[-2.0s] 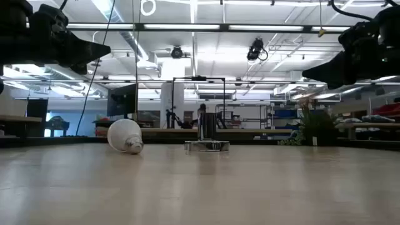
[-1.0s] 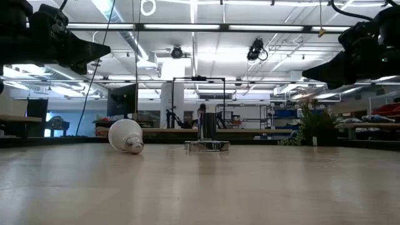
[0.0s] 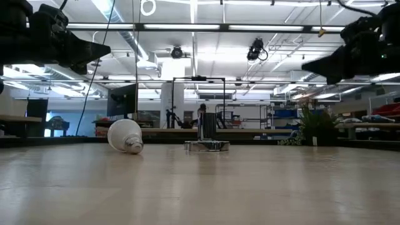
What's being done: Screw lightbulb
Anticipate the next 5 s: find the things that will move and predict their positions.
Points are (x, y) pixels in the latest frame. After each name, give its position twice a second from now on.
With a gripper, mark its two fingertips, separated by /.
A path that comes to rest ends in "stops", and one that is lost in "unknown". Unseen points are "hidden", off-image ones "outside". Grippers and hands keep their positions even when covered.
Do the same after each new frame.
robot's right gripper: (301, 66)/(301, 66) (309, 22)/(309, 23) (313, 15)/(312, 17) (308, 18)/(306, 21) (288, 11)/(284, 23) (256, 8)/(255, 21) (227, 16)/(229, 29) (185, 17)/(191, 33) (142, 58)/(160, 79) (127, 80)/(147, 99) (122, 70)/(142, 90)

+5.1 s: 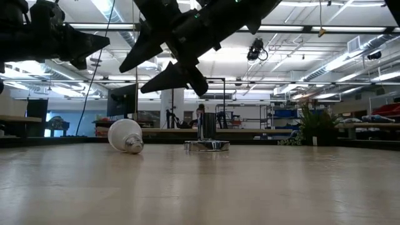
white light bulb: (126, 136) (125, 136) (125, 136) (125, 136) (125, 136) (123, 136) (118, 136) (105, 136) (87, 136) (85, 136) (97, 136)
robot's left gripper: (109, 43)/(109, 43) (109, 40)/(109, 40) (109, 44)/(109, 43) (113, 57)/(113, 57) (117, 67)/(117, 67) (119, 73)/(118, 71) (123, 74)/(122, 70) (126, 80)/(125, 77) (119, 98)/(116, 97) (105, 100)/(104, 100) (87, 121)/(87, 121)
robot's right gripper: (122, 69)/(142, 89) (118, 63)/(138, 84) (111, 45)/(129, 69) (121, 64)/(140, 84) (118, 103)/(141, 118) (117, 112)/(141, 126) (116, 124)/(140, 136) (118, 123)/(142, 136) (105, 114)/(129, 126) (104, 118)/(129, 128) (106, 121)/(129, 129)

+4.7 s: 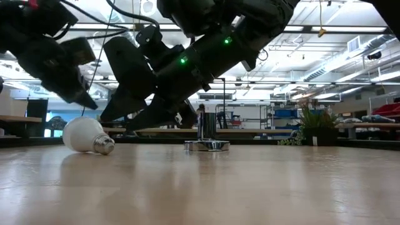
white light bulb: (86, 136) (104, 136) (121, 136) (134, 136) (141, 134) (140, 124) (138, 67) (177, 58) (196, 64) (201, 81) (206, 97)
robot's left gripper: (94, 108)/(94, 108) (95, 125)/(95, 124) (104, 129)/(104, 129) (113, 133)/(113, 133) (121, 131)/(121, 131) (131, 104)/(131, 104) (132, 15)/(132, 15) outside outside outside outside
robot's right gripper: (105, 119)/(128, 128) (112, 123)/(135, 132) (114, 121)/(139, 133) (124, 131)/(149, 140) (130, 139)/(151, 144) (129, 136)/(145, 141) (132, 76)/(145, 84) (189, 58)/(198, 61) (200, 74)/(207, 80) (197, 97)/(204, 101) (197, 105)/(204, 108)

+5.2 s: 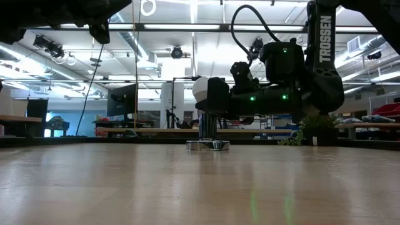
robot's left gripper: outside outside outside outside outside outside (131, 0)/(131, 0) (131, 0)/(131, 0) (131, 2)/(131, 2) (131, 6)/(131, 6) (134, 24)/(134, 23)
robot's right gripper: (197, 105)/(205, 108) (195, 108)/(206, 112) (194, 107)/(206, 111) (195, 106)/(208, 111) (195, 105)/(209, 110) (197, 106)/(212, 110) (197, 105)/(212, 111) (206, 93)/(219, 103) (201, 53)/(213, 63) (186, 57)/(196, 66) (189, 81)/(198, 88)

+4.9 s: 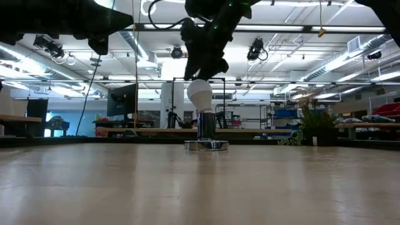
robot's left gripper: (133, 20)/(133, 20) (137, 32)/(137, 32) (139, 39)/(139, 39) (140, 49)/(140, 49) (140, 51)/(140, 51) (140, 56)/(140, 56) stops
robot's right gripper: (185, 79)/(195, 86) (203, 83)/(211, 89) (203, 78)/(207, 83) (207, 79)/(212, 84) (200, 77)/(209, 83) (198, 77)/(204, 82) (203, 82)/(201, 84) (197, 79)/(208, 86) (198, 75)/(205, 84) (202, 62)/(197, 66) (207, 79)/(199, 81)

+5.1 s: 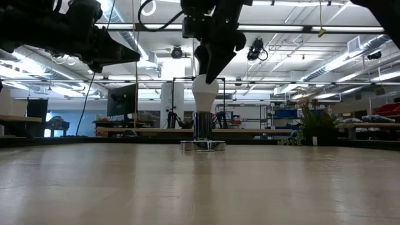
robot's left gripper: (139, 57)/(139, 57) (139, 59)/(139, 59) (139, 59)/(139, 59) (139, 60)/(139, 60) (139, 61)/(139, 61) (139, 62)/(139, 62) (149, 83)/(149, 83) (163, 95)/(163, 95) (183, 113)/(183, 113) (187, 135)/(187, 135) (191, 137)/(191, 137)
robot's right gripper: (207, 83)/(199, 85) (199, 82)/(203, 87) (197, 77)/(204, 84) (205, 82)/(197, 85) (196, 83)/(202, 89) (192, 73)/(204, 82) (200, 50)/(198, 60) (203, 63)/(200, 71) (204, 76)/(201, 82) (204, 76)/(201, 82) (205, 79)/(206, 85)

